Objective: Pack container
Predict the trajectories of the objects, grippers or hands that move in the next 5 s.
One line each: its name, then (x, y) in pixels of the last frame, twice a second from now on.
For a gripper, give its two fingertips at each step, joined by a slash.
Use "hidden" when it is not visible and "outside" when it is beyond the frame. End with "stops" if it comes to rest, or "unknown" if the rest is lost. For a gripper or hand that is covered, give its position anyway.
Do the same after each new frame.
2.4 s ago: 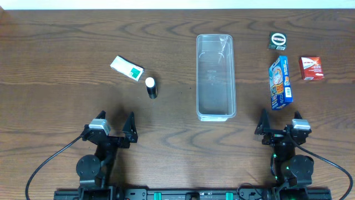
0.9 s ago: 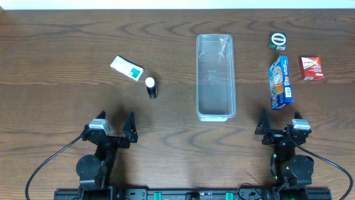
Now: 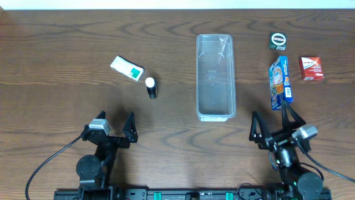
blue KoolFever box: (281, 82) (281, 82) (281, 82) (281, 82) (281, 82) (281, 82) (279, 80) (269, 70) (250, 56) (230, 42) (222, 43)
robot's right gripper: (257, 111)/(283, 102) (291, 75)/(331, 78) (291, 55)/(326, 54) (280, 68)/(309, 65) (274, 82)/(297, 81) (279, 82)/(287, 82) (280, 82)/(284, 82) (279, 68)/(282, 68) (260, 47)/(263, 47) (233, 40)/(235, 40) (222, 45)/(225, 45)

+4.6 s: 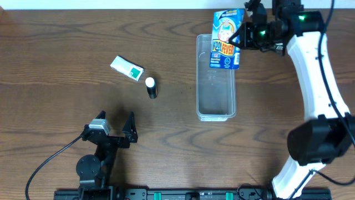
blue KoolFever box: (226, 39) (221, 44) (215, 48) (214, 53) (213, 58) (211, 63) (211, 64) (210, 65) (210, 60) (211, 51) (209, 56)
robot's right gripper: (229, 40)/(232, 40) (222, 44)/(225, 45) (219, 43)/(225, 44) (214, 40)/(232, 45) (211, 54)/(232, 53) (212, 58)/(230, 53) (211, 68)/(226, 63) (213, 67)/(216, 66) (214, 59)/(215, 59) (219, 51)/(220, 51) (212, 51)/(219, 54)

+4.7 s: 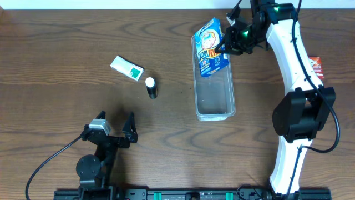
blue KoolFever box: (211, 47) (208, 62) (207, 68) (207, 68) (207, 68) (209, 70) (212, 73) (210, 73) stops
robot's right gripper: (217, 50)/(217, 51) (208, 51)/(222, 57) (213, 56)/(216, 56) (204, 64)/(204, 64) (204, 63)/(204, 63) (208, 69)/(208, 69) (220, 65)/(220, 65) (223, 65)/(225, 64) (277, 38)/(305, 36) (305, 55)/(331, 54) (308, 65)/(333, 63)

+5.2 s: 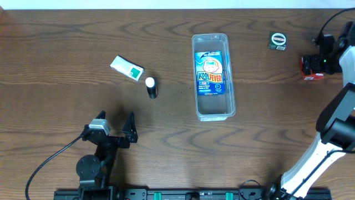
small red box: (311, 68) (311, 68) (310, 68) (305, 58) (275, 48) (225, 44) (211, 51) (212, 58) (211, 62) stops
robot's right gripper: (304, 69)/(328, 67) (299, 73)/(322, 71) (304, 71)/(316, 71) (305, 66)/(317, 68) (269, 46)/(281, 47) (209, 48)/(221, 47) (204, 54)/(218, 54) (203, 61)/(217, 61) (199, 60)/(217, 60) (199, 48)/(220, 46) (279, 16)/(303, 21)

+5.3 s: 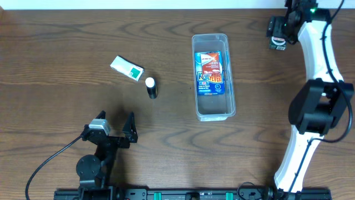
dark green box with round logo: (278, 41) (278, 41) (278, 41) (278, 41) (278, 41) (278, 41) (278, 41) (278, 40) (281, 31) (253, 40) (225, 48)
robot's right gripper: (271, 30)/(293, 34) (271, 39)/(292, 42) (270, 37)/(291, 40) (269, 39)/(290, 42) (270, 40)/(288, 43) (271, 40)/(287, 42) (272, 41)/(285, 43) (272, 44)/(286, 46) (270, 30)/(285, 32) (207, 43)/(223, 42) (206, 54)/(222, 53)

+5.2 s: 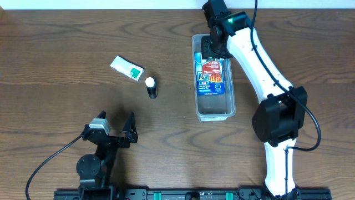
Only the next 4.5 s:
robot's left gripper: (105, 114)/(132, 117) (105, 114)/(132, 117) (105, 114)/(132, 117) (105, 114)/(132, 117) (105, 114)/(132, 117) (105, 114)/(132, 117) (105, 114)/(132, 117) (114, 114)/(140, 121) (104, 111)/(134, 115) (92, 103)/(124, 98)
robot's right gripper: (206, 53)/(222, 53) (204, 59)/(219, 58) (202, 58)/(220, 58) (201, 57)/(221, 55) (254, 15)/(285, 21) (319, 33)/(348, 49) (328, 39)/outside stops

